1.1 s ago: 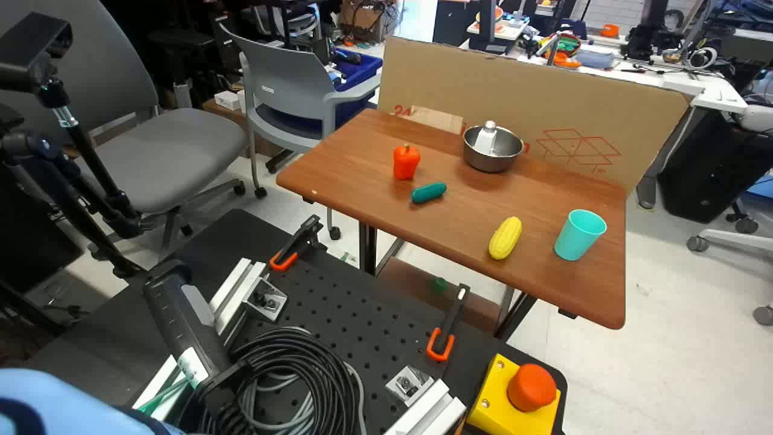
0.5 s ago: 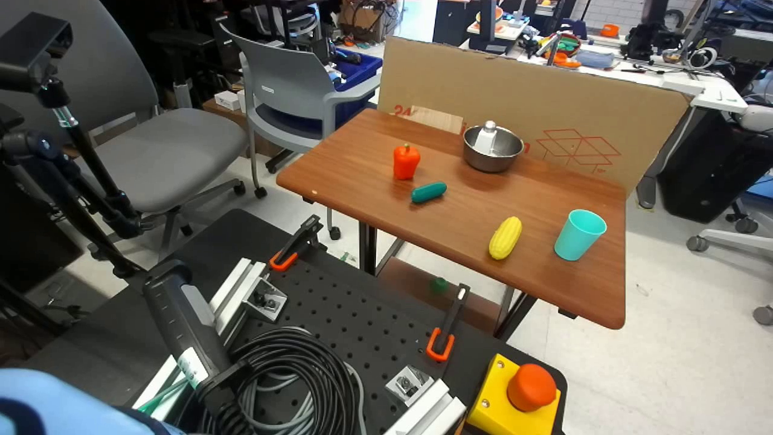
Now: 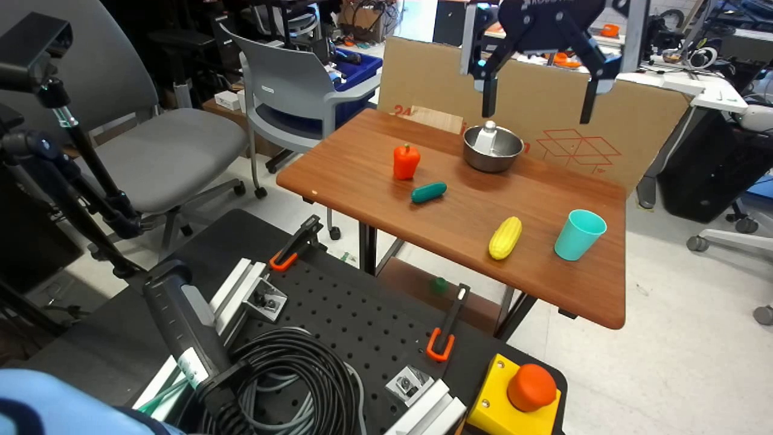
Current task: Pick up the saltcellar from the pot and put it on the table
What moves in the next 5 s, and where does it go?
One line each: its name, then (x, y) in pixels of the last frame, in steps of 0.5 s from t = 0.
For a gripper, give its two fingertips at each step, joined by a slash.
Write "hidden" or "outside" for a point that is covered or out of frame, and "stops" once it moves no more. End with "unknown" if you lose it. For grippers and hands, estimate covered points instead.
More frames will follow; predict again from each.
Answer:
white saltcellar with silver cap: (486, 139) (486, 139) (486, 139) (486, 139) (486, 139) (487, 139) (440, 113) (390, 85) (345, 69) (341, 129) (362, 169)
gripper: (583, 121)/(494, 116) (544, 151)/(488, 136) (527, 128)/(481, 114) (519, 132)/(476, 119) (515, 136)/(476, 124) (497, 138)/(482, 133) (499, 89)/(484, 86) (424, 20)/(407, 14) (356, 64)/(336, 59) (353, 123)/(332, 119) (375, 162)/(355, 161)

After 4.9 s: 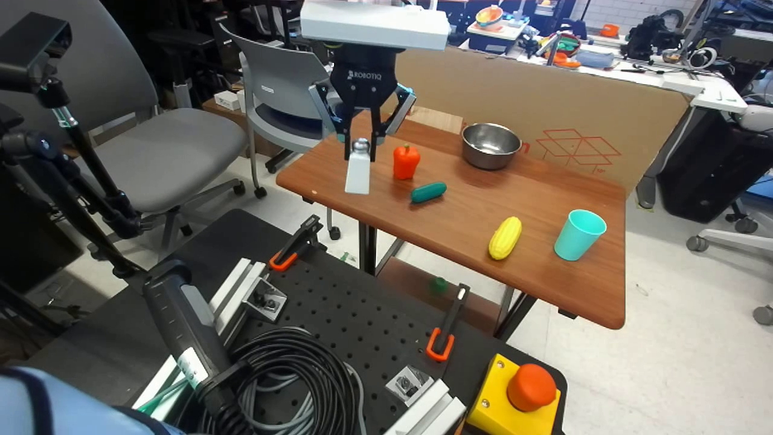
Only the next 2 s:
white saltcellar with silver cap: (359, 168) (384, 179) (410, 191) (434, 202) (434, 202)
gripper: (371, 159)/(350, 158) (411, 187)/(393, 186) (439, 188)/(421, 188) (462, 201)/(425, 198) (485, 153)/(428, 148)

